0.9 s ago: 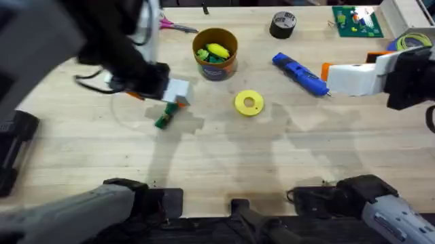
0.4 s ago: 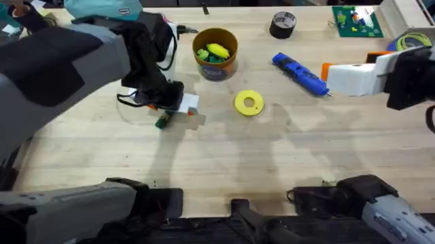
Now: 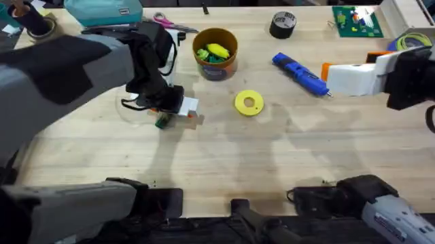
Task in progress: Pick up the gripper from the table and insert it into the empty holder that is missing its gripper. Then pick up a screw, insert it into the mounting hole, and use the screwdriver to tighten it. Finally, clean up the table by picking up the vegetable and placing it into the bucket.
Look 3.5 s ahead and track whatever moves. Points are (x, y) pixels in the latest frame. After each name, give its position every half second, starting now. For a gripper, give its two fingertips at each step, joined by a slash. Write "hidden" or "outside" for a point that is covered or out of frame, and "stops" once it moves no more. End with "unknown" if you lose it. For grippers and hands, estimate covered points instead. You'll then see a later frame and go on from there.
green toy vegetable: (168, 114) (170, 115) (169, 97) (185, 56) (201, 25) (211, 39) (217, 47) (217, 47)
left gripper: (156, 112)/(190, 116) (166, 114)/(175, 117) (164, 94)/(173, 96) (181, 52)/(190, 54) (194, 20)/(206, 22) (198, 31)/(223, 33) (190, 33)/(226, 38) (175, 28)/(214, 36)

